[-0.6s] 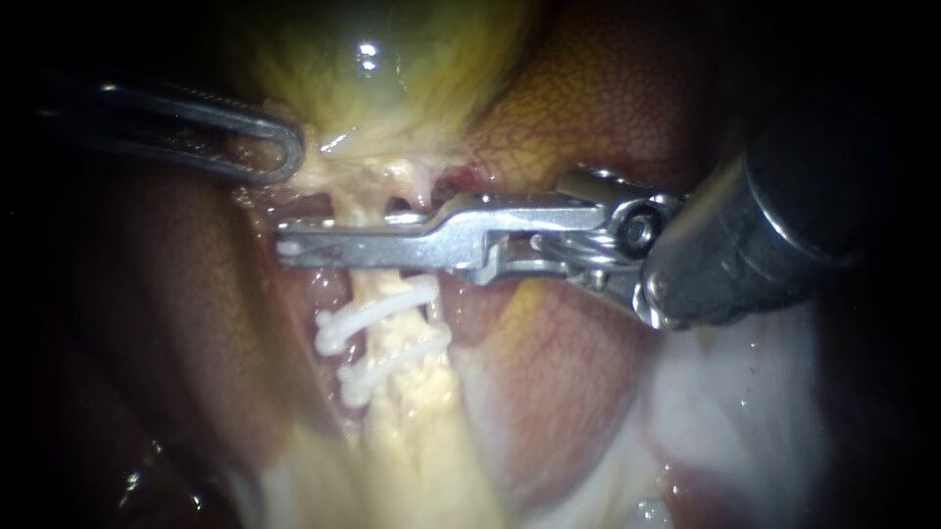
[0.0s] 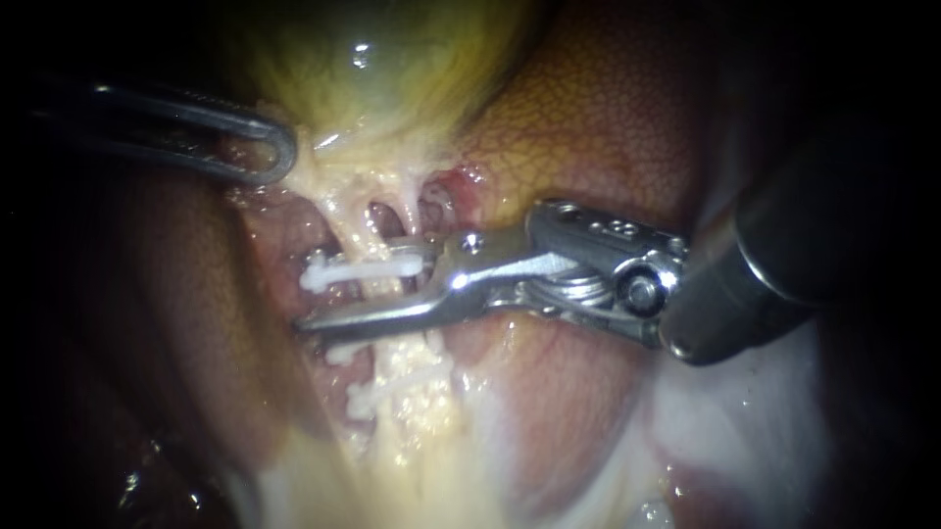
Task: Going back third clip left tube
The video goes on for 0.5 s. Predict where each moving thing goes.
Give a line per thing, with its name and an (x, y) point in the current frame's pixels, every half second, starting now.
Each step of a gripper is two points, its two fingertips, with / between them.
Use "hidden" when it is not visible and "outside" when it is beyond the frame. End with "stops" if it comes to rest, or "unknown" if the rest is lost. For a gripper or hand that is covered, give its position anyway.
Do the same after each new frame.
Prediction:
white surgical clip: (362, 270) (339, 265)
right gripper: (307, 257)/(298, 329) (457, 250)/(447, 362)

